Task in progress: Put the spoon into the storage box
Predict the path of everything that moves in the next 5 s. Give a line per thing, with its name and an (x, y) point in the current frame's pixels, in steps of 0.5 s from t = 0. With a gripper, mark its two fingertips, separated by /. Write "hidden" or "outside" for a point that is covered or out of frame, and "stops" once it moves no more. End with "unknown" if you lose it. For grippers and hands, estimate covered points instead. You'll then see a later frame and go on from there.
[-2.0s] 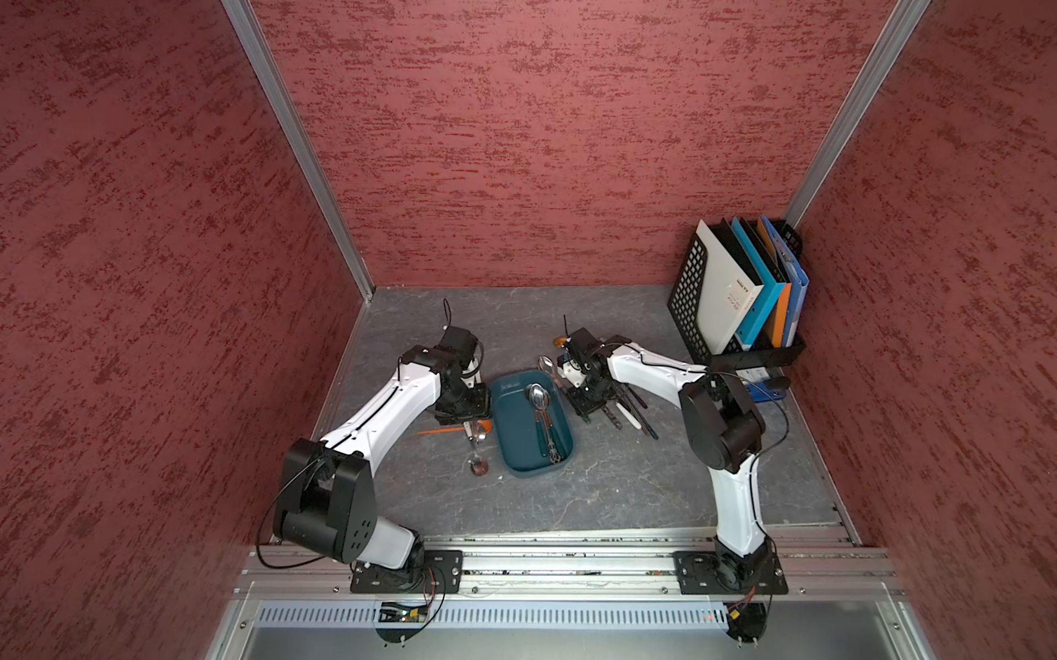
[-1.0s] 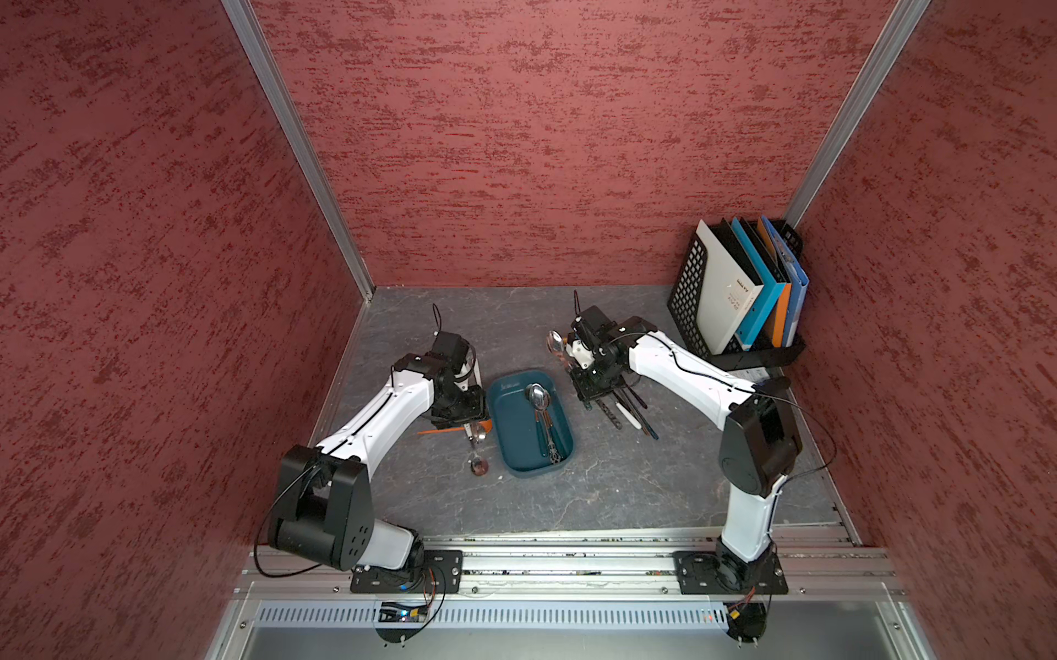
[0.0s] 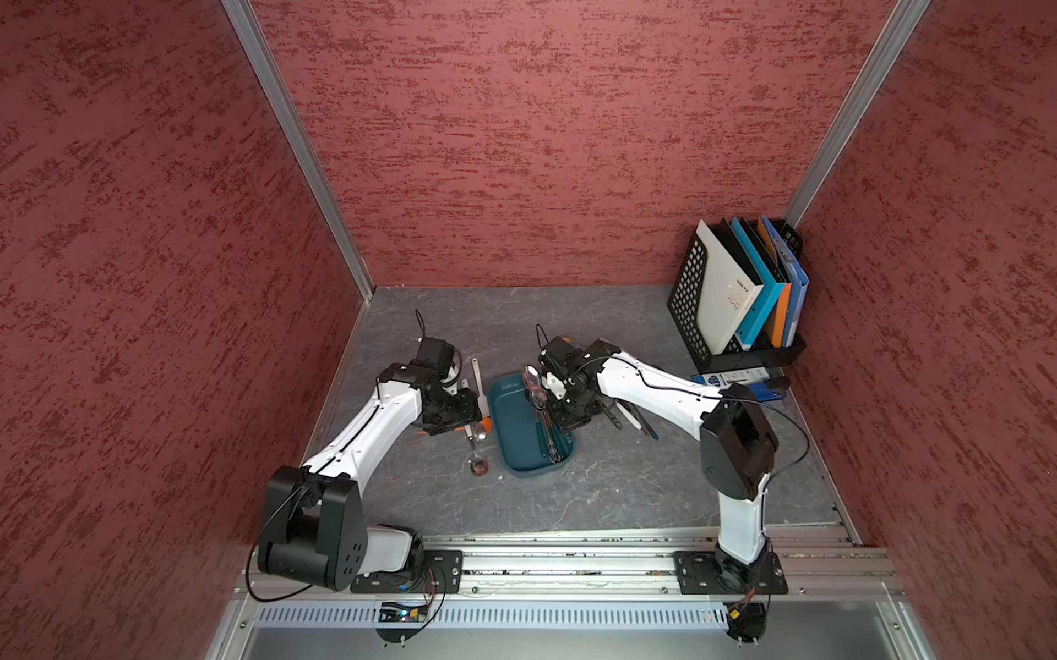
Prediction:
robot's left gripper: (455, 426)/(480, 418) (455, 426)/(481, 418) (455, 426)/(481, 418) (455, 426)/(481, 418) (455, 426)/(481, 418) (463, 420)/(490, 414) (483, 420)/(511, 418) (489, 429)/(516, 428) (491, 426)/(516, 426) stops
robot's right gripper: (560, 431)/(564, 429) (558, 432)/(561, 431) (561, 439)/(565, 438) (561, 444)/(564, 443) (560, 448)/(565, 446) (554, 440)/(567, 434) (569, 399)/(584, 391) (593, 405)/(608, 397) (591, 407)/(604, 400) stops

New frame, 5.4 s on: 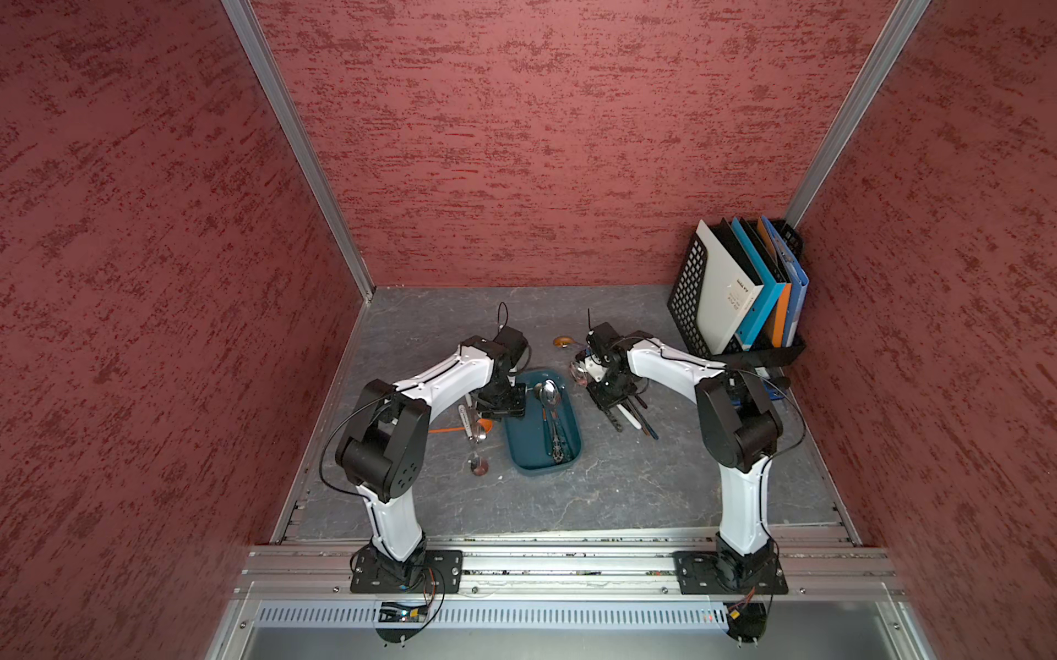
silver spoon with patterned handle: (596, 398) (594, 383) (576, 395) (561, 407) (558, 413) (560, 419) stops
robot's left gripper: (502, 419)/(522, 418) (497, 413)/(522, 409) (471, 414)/(496, 406) (468, 423)/(494, 415) (466, 425)/(492, 418) (466, 426)/(492, 418) (465, 426)/(491, 419) (472, 418)/(499, 413) (494, 421)/(522, 419) stops
robot's right gripper: (601, 407)/(604, 405) (599, 389)/(602, 388) (575, 405)/(579, 404) (566, 419)/(570, 418) (562, 423)/(566, 422) (563, 428)/(567, 427) (562, 431)/(567, 430) (560, 420)/(573, 416) (591, 395)/(604, 388) (609, 409)/(622, 402) (612, 412)/(624, 405)

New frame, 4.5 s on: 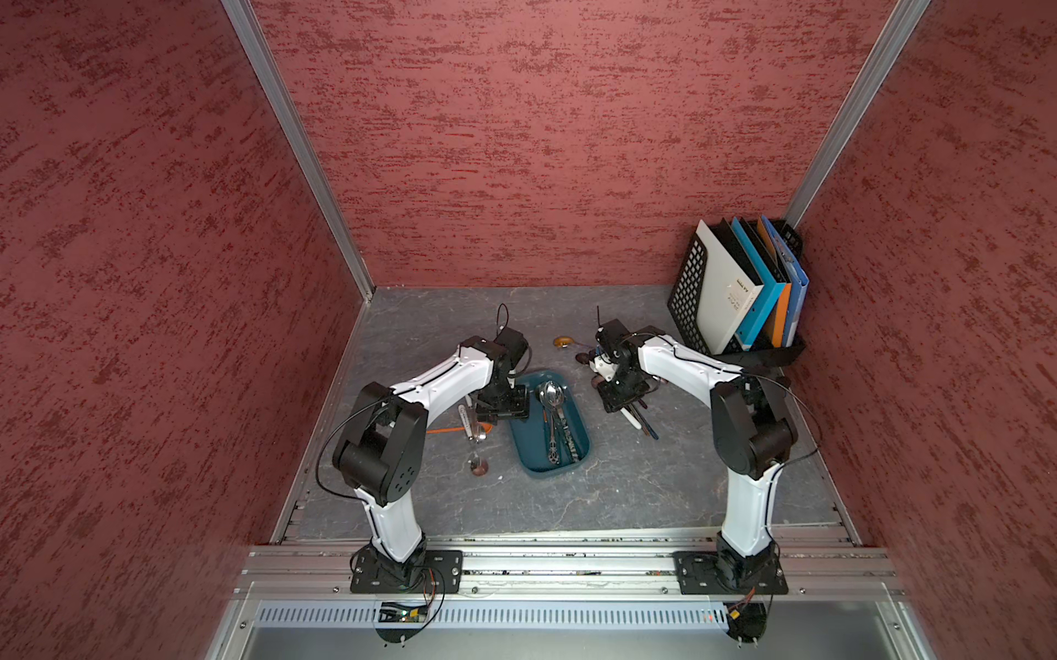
white-handled spoon: (614, 401) (614, 403) (613, 406) (609, 398) (606, 389) (603, 381) (582, 399) (561, 417) stops
robot's left gripper: (498, 422)/(525, 421) (498, 426)/(523, 424) (498, 424)/(522, 424) (503, 415)/(525, 416) (502, 410)/(523, 411) (496, 407)/(521, 407) (465, 419)/(490, 414) (460, 428)/(486, 422) (461, 429)/(487, 422) (462, 430)/(488, 423) (474, 419)/(501, 415)
robot's right gripper: (609, 410)/(622, 403) (612, 412)/(624, 405) (616, 415)/(621, 412) (617, 414)/(620, 413) (612, 415)/(615, 414) (603, 389)/(606, 387) (567, 408)/(570, 407) (564, 424)/(567, 423) (564, 428)/(567, 427) (564, 429)/(568, 428) (561, 426)/(573, 421)

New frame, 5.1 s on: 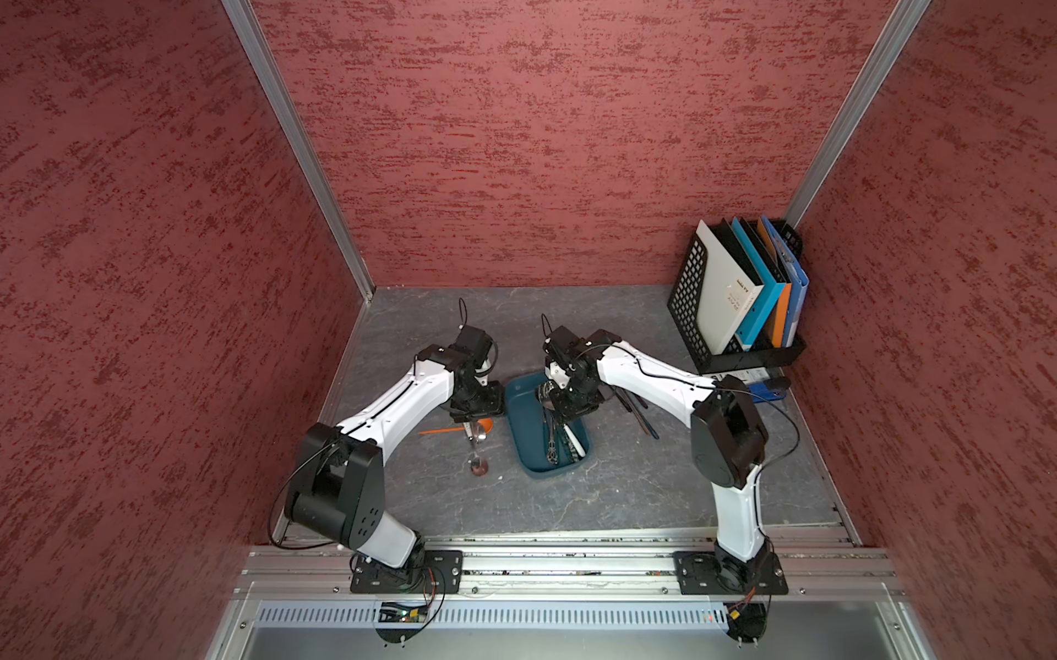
black spoon: (604, 381) (604, 381) (604, 381) (604, 381) (604, 381) (604, 381) (604, 381) (602, 382) (600, 378) (601, 366) (580, 409)
robot's left gripper: (479, 418)/(505, 414) (494, 420)/(521, 419) (502, 415)/(527, 416) (506, 407)/(531, 408) (503, 407)/(528, 407) (500, 407)/(526, 407) (500, 407)/(526, 407) (497, 408)/(522, 408) (479, 409)/(506, 406) (471, 417)/(497, 411) (472, 418)/(497, 412)
robot's right gripper: (560, 420)/(574, 415) (591, 388)/(605, 381) (626, 395)/(636, 391) (607, 386)/(616, 383) (588, 367)/(596, 363) (591, 370)/(599, 366) (592, 372)/(598, 369) (593, 372)/(595, 371) (588, 373)/(589, 373) (593, 354)/(594, 353) (571, 392)/(572, 392)

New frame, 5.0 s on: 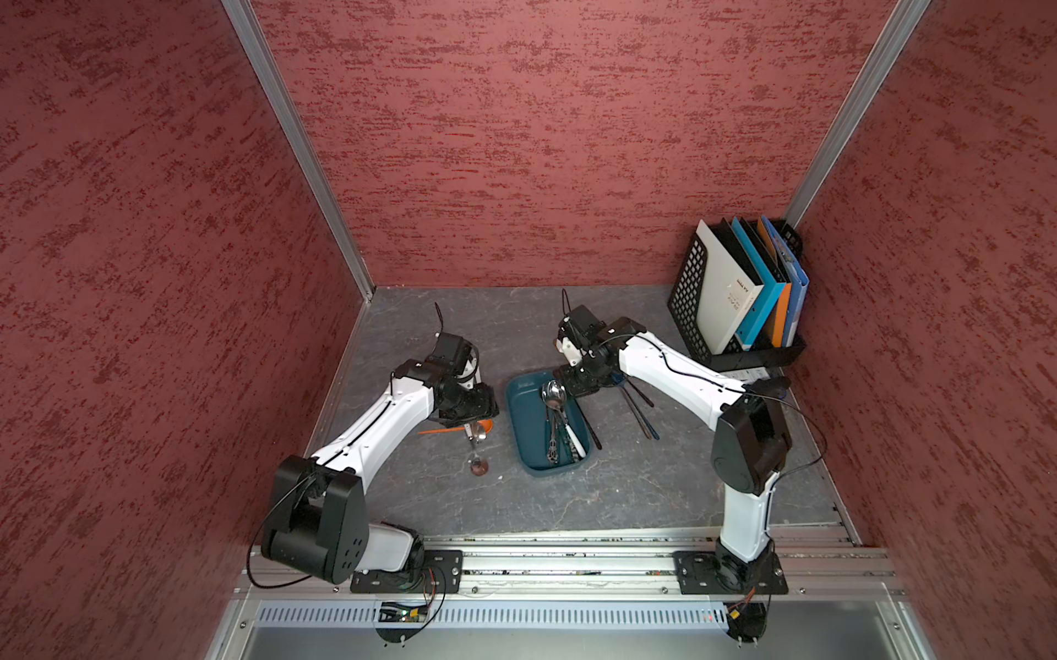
black spoon: (580, 409) (563, 416) stops
robot's left gripper: (472, 418)/(497, 412) (470, 422)/(495, 415) (470, 424)/(495, 417) (471, 425)/(497, 418) (474, 423)/(499, 417) (477, 419)/(503, 414) (494, 413)/(520, 411) stops
robot's right gripper: (571, 392)/(572, 392) (561, 401)/(562, 401) (560, 408)/(561, 408) (558, 409)/(559, 409) (556, 410)/(558, 409) (554, 409)/(565, 407) (572, 380)/(582, 374) (619, 384)/(627, 380) (627, 390)/(633, 387) stops

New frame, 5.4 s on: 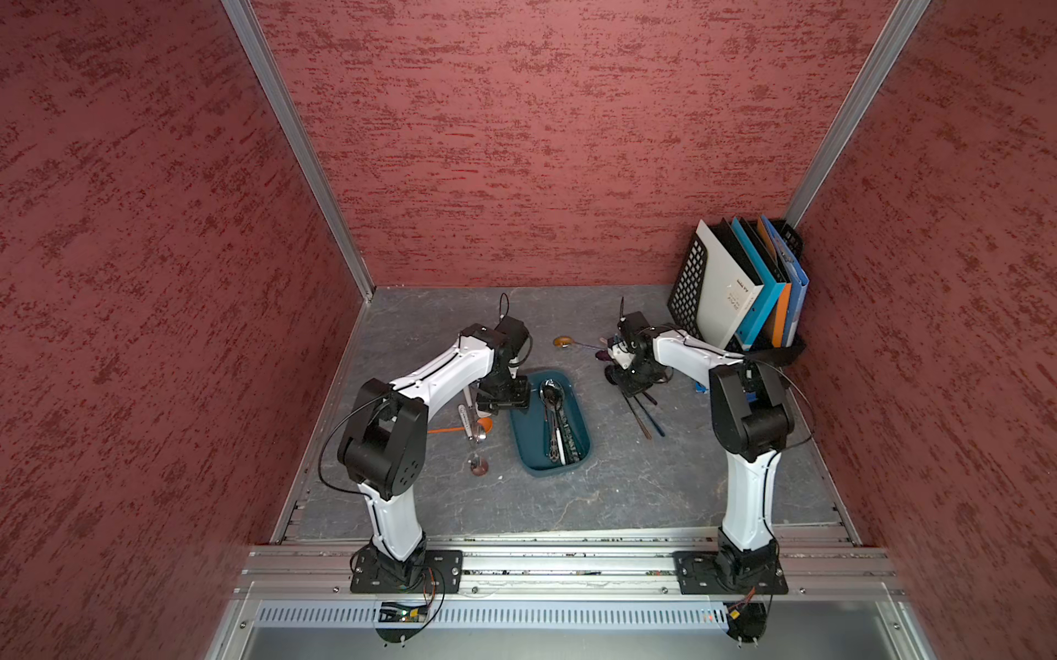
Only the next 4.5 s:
metallic blue spoon: (639, 403) (639, 393) (606, 393) (583, 406) (565, 416) stops
robot's left gripper: (499, 412)/(526, 412) (501, 400)/(527, 399) (466, 415)/(492, 408) (455, 424)/(480, 413) (457, 425)/(481, 414) (458, 429)/(483, 419) (466, 422)/(492, 414) (471, 407)/(497, 400) (476, 402)/(504, 397) (480, 401)/(507, 397)
robot's right gripper: (630, 391)/(631, 391) (631, 377)/(632, 377) (598, 379)/(599, 378) (564, 401)/(565, 401) (555, 402)/(556, 402) (555, 402)/(556, 402) (555, 405)/(564, 403) (564, 380)/(576, 376) (611, 381)/(623, 377) (615, 389)/(624, 386)

